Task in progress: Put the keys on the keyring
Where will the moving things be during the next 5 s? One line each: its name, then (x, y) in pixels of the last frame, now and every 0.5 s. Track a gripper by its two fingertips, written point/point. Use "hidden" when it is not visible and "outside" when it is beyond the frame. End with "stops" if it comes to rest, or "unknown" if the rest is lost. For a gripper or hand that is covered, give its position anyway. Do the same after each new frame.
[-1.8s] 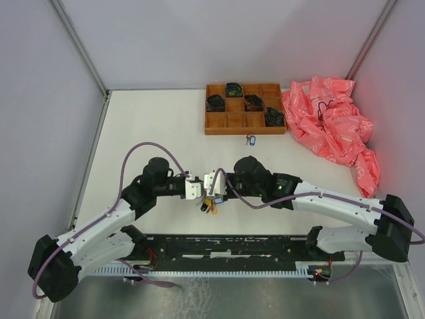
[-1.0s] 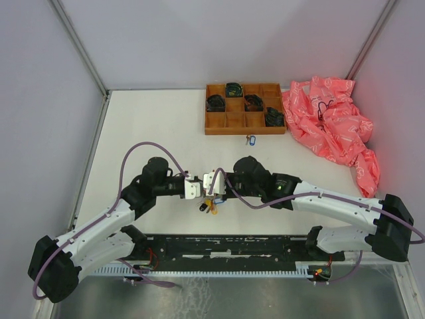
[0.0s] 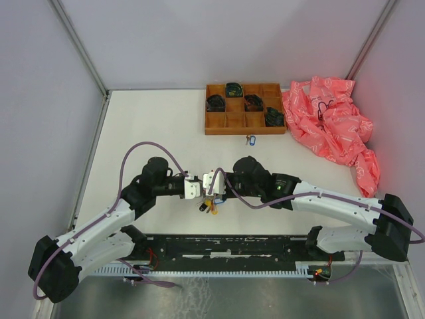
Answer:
robot's right gripper: (216, 184)/(216, 184) (216, 185)/(216, 185) (216, 185)/(216, 185) (216, 185)/(216, 185) (216, 185)/(216, 185) (215, 185)/(215, 185) (213, 186)/(213, 186) (210, 188)/(210, 188) (221, 188)/(221, 188) stops

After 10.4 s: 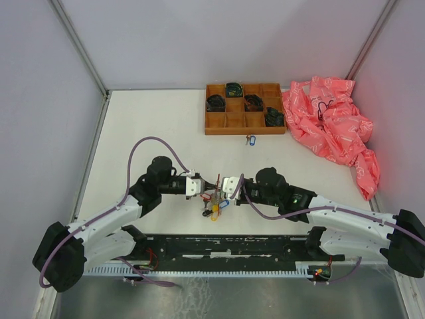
robot's left gripper: (217, 188)/(217, 188) (217, 188)/(217, 188) (218, 186)/(218, 186) (218, 185)/(218, 185) (219, 184)/(219, 184) (218, 181)/(218, 181) (217, 180)/(217, 180) (217, 179)/(218, 181) (216, 183)/(218, 188) (222, 183)/(223, 188) (226, 186)/(226, 186)

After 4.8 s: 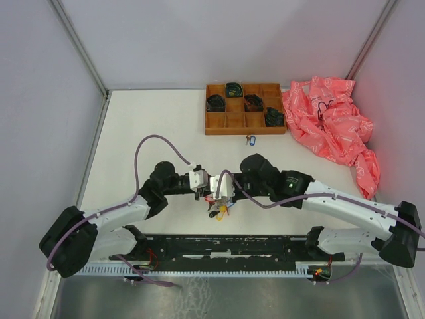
robot's left gripper: (225, 184)/(225, 187) (225, 186)/(225, 186) (224, 186)/(224, 186) (223, 184)/(225, 188) (228, 188)/(229, 193) (232, 193)/(233, 197) (233, 192)/(233, 192) (229, 188)/(229, 188) (228, 184)/(229, 187) (229, 187)/(230, 193) (230, 191)/(230, 191)
robot's right gripper: (226, 186)/(226, 186) (228, 187)/(228, 187) (229, 188)/(229, 188) (231, 190)/(231, 190) (233, 194)/(233, 194) (234, 195)/(234, 195) (235, 192)/(235, 192) (234, 192)/(234, 192) stops

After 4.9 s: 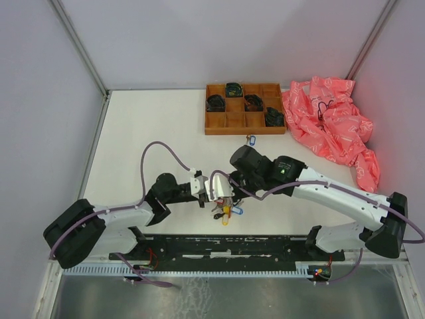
robot's left gripper: (230, 191)/(230, 191) (227, 190)/(227, 190) (226, 188)/(226, 188) (223, 186)/(225, 191) (228, 187)/(229, 192) (230, 193)/(230, 193) (228, 190)/(228, 190) (227, 188)/(227, 188) (224, 186)/(224, 186) (223, 184)/(223, 184) (220, 181)/(220, 181)
robot's right gripper: (232, 189)/(232, 189) (232, 192)/(232, 192) (230, 191)/(230, 191) (230, 189)/(230, 189) (231, 191)/(231, 191) (233, 192)/(233, 192) (234, 191)/(234, 191) (232, 190)/(232, 190) (232, 195)/(231, 189) (234, 189)/(236, 180) (224, 187)/(228, 180)

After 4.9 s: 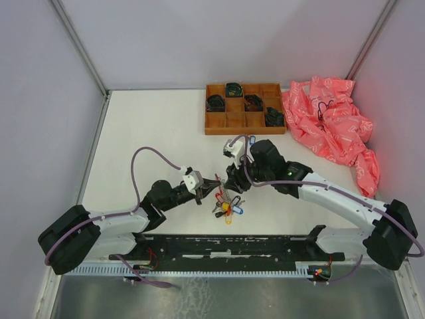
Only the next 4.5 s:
keyring with colored tagged keys: (226, 202) (226, 202) (223, 202) (222, 202) (222, 199) (221, 199) (222, 198) (220, 195) stops
robot's left gripper: (220, 182)/(220, 182) (221, 181)/(221, 181) (216, 176)/(218, 179) (216, 178)/(219, 181) (218, 178)/(221, 180) (221, 181)/(222, 181) (219, 178)/(219, 178) (216, 172)/(216, 172) (214, 171)/(214, 171) (212, 171)/(212, 171)
robot's right gripper: (224, 186)/(228, 179) (222, 187)/(224, 183) (225, 184)/(225, 184) (225, 184)/(225, 184) (223, 181)/(223, 181) (222, 181)/(222, 181) (222, 180)/(226, 175) (226, 184)/(229, 173) (217, 181)/(218, 173) (213, 177)/(214, 172)

